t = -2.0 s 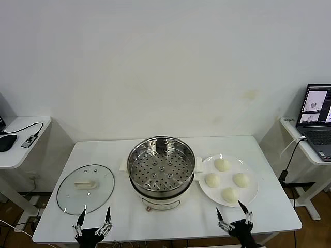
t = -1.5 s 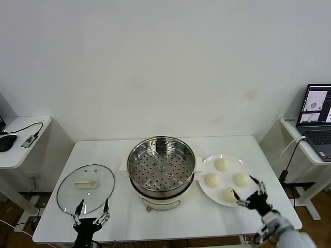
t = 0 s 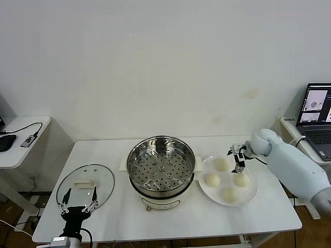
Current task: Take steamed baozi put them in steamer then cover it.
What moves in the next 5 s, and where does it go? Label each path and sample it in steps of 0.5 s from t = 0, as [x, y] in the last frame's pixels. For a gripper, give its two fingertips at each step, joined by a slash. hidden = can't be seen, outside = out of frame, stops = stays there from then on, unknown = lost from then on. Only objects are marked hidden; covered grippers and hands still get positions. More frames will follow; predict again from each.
white baozi: [222, 165] [222, 164] [222, 164] [222, 163] [206, 148] [191, 132] [168, 141] [162, 147] [160, 152] stops
robot's right gripper: [227, 157]/[231, 173] [221, 157]/[225, 173] [221, 159]/[224, 172] [224, 158]/[226, 168] [216, 136]/[218, 148] [184, 125]/[190, 138] [158, 141]/[169, 150] [154, 152]/[166, 157] [153, 152]/[167, 157] [153, 144]/[170, 154] [186, 136]/[196, 155]

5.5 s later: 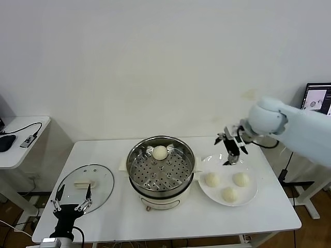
white baozi: [213, 180] [213, 180] [213, 180] [213, 180] [213, 178] [215, 174] [217, 170] [202, 154] [176, 145] [153, 158] [144, 165]
robot's left gripper: [63, 185]/[89, 184] [60, 185]/[86, 184] [58, 185]/[84, 184] [58, 185]/[84, 184] [58, 185]/[84, 184] [58, 185]/[84, 184] [57, 183]/[83, 183] [60, 184]/[86, 183] [58, 184]/[84, 183] [56, 184]/[82, 183] [55, 184]/[81, 182]
robot's right gripper: [219, 150]/[226, 170] [225, 164]/[231, 182] [218, 172]/[223, 190] [213, 173]/[218, 191] [211, 175]/[215, 191] [213, 177]/[216, 188] [216, 167]/[220, 179] [205, 138]/[208, 151] [170, 141]/[172, 155] [150, 156]/[151, 169] [143, 159]/[144, 174]

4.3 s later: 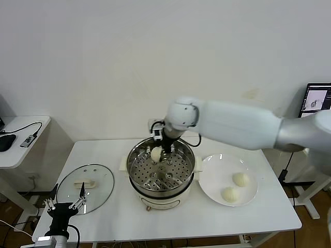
white baozi: [158, 154] [144, 164] stops
white baozi: [230, 195] [230, 195] [230, 195] [230, 195] [230, 195] [230, 195] [230, 195] [230, 195] [231, 194] [233, 190] [230, 169]
robot's right gripper: [156, 151]/[158, 164] [144, 159]/[145, 173] [145, 154]/[147, 173] [177, 143]/[183, 162] [222, 158]/[229, 178] [236, 179]/[244, 199] [234, 185]/[241, 205] [230, 186]/[236, 204] [229, 190]/[233, 204] [232, 187]/[236, 199] [233, 163]/[237, 176]

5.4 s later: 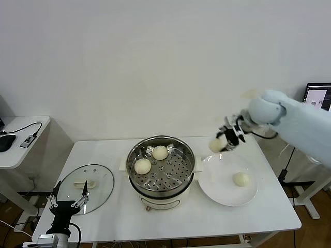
white baozi: [217, 145] [176, 149] [160, 168] [161, 179] stops
robot's right gripper: [213, 139]/[217, 152] [170, 146]/[178, 158] [155, 167]/[167, 175] [155, 178]/[169, 184] [152, 174]/[172, 183] [170, 150]/[186, 165] [217, 143]/[225, 162] [241, 159]/[246, 177] [244, 167]/[248, 185] [242, 170]/[246, 187] [241, 174]/[244, 188]

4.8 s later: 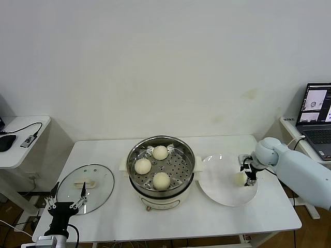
white baozi: [241, 179] [240, 172] [240, 165] [230, 160] [205, 158] [181, 157] [177, 162] stops
robot's left gripper: [57, 182]/[84, 182] [58, 182]/[84, 182] [58, 181]/[84, 181] [60, 180]/[86, 180] [59, 180]/[85, 181] [58, 181]/[84, 181] [59, 182]/[85, 182] [58, 181]/[84, 181] [58, 181]/[84, 181] [62, 183]/[88, 182] [61, 186]/[86, 189]
robot's right gripper: [242, 173]/[245, 188] [241, 175]/[243, 186] [242, 170]/[245, 180] [230, 145]/[232, 155] [194, 137]/[195, 148] [178, 151]/[179, 161] [178, 159]/[179, 170] [177, 152]/[178, 170] [175, 140]/[173, 160] [190, 124]/[178, 141] [234, 133]/[214, 143]

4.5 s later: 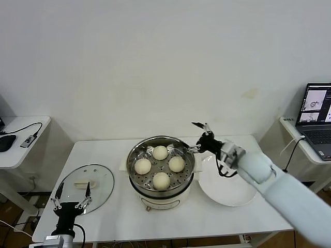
glass lid with cream handle: [85, 190] [85, 190] [85, 190] [85, 190] [85, 190] [85, 190] [85, 189] [85, 188] [81, 187] [71, 180] [76, 167]
robot's left gripper: [62, 183]/[88, 182] [61, 186]/[86, 189] [65, 184]/[80, 196] [75, 180]/[81, 193] [77, 173]/[81, 186] [79, 168]/[83, 181] [78, 165]/[82, 177] [83, 168]/[84, 174] [80, 170]/[80, 172] [66, 162]/[67, 163] [64, 145]/[65, 146]
robot's right gripper: [190, 124]/[178, 141] [234, 133]/[214, 143] [278, 163]/[255, 165] [287, 181]/[264, 180] [286, 187]/[263, 185] [290, 190]/[266, 188] [289, 192]/[266, 189] [289, 194]/[266, 191] [286, 193]/[263, 191] [279, 191]/[256, 190] [270, 189]/[248, 190]

